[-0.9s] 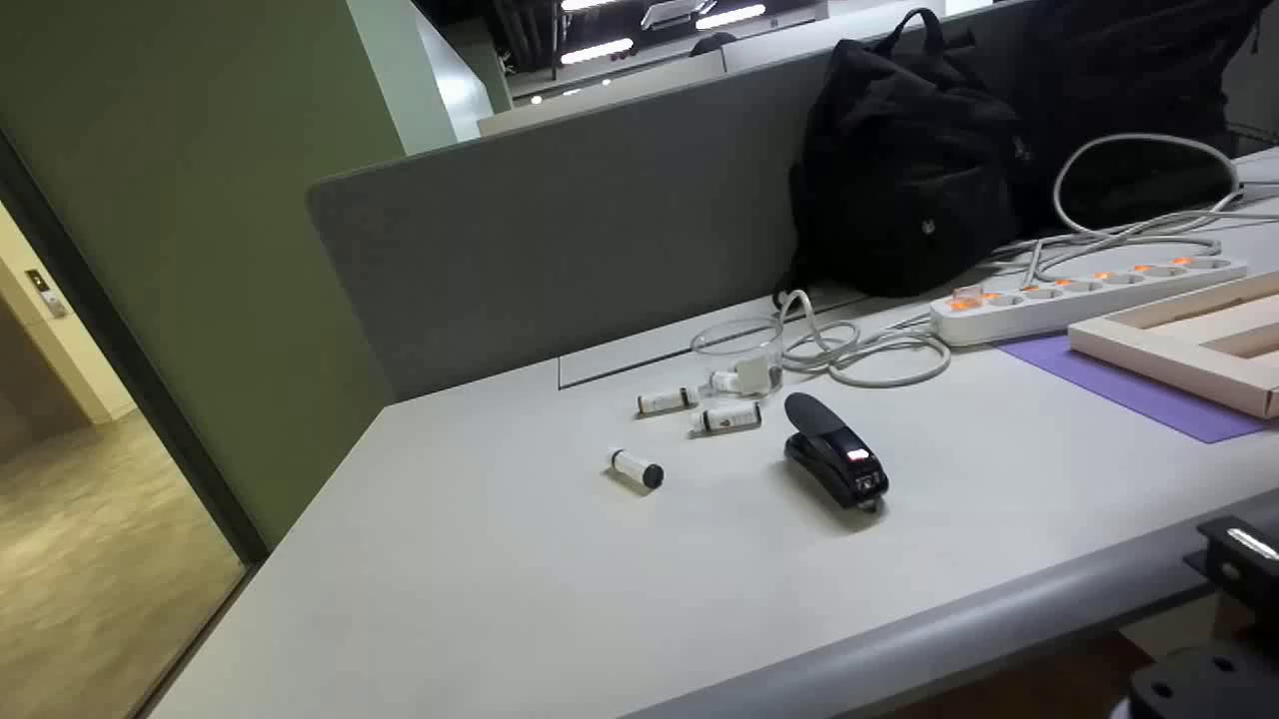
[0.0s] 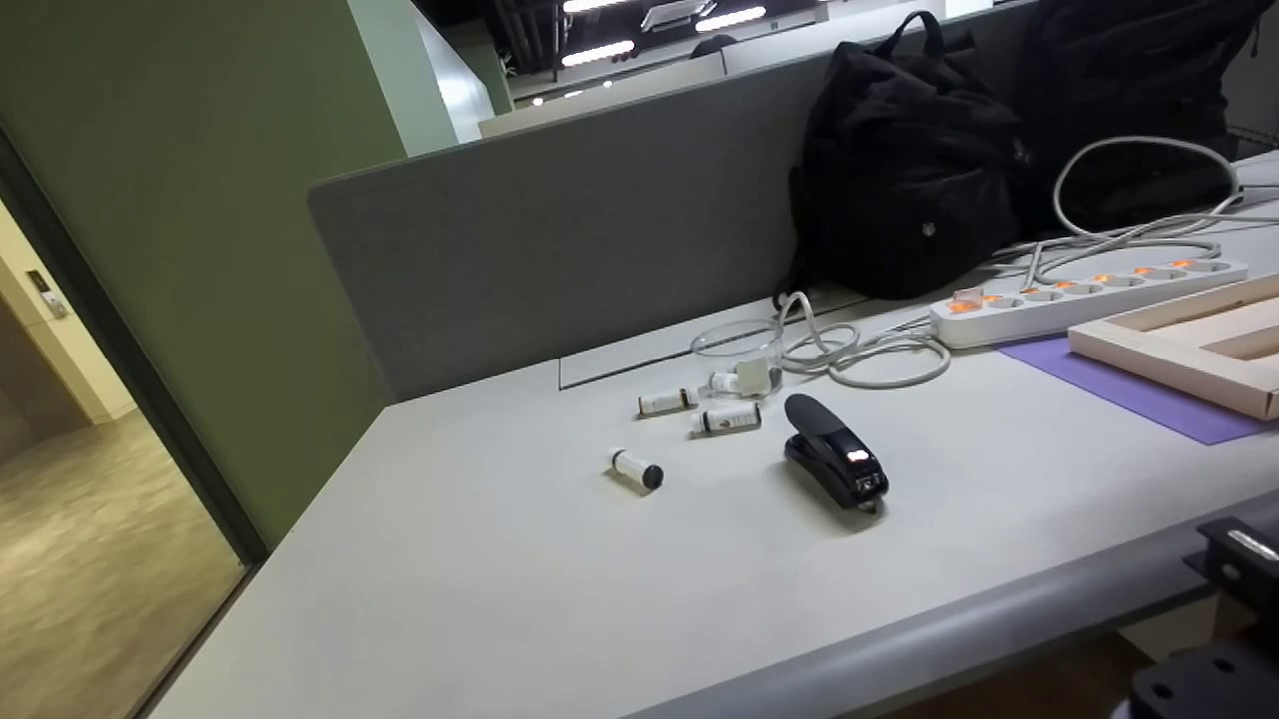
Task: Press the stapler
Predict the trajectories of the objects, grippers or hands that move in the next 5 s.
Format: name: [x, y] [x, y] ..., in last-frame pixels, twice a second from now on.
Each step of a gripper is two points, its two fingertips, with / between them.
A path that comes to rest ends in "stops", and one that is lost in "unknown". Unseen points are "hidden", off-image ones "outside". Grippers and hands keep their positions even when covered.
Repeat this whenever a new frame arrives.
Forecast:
black robot gripper: outside [961, 150]/[989, 162] [823, 265]/[831, 266] [807, 288]/[813, 284] [825, 298]/[830, 294] [827, 306]/[830, 302] [817, 331]/[819, 327] [816, 374]/[817, 370] [816, 388]/[816, 384] [812, 407]/[812, 403] [807, 416]/[807, 412]

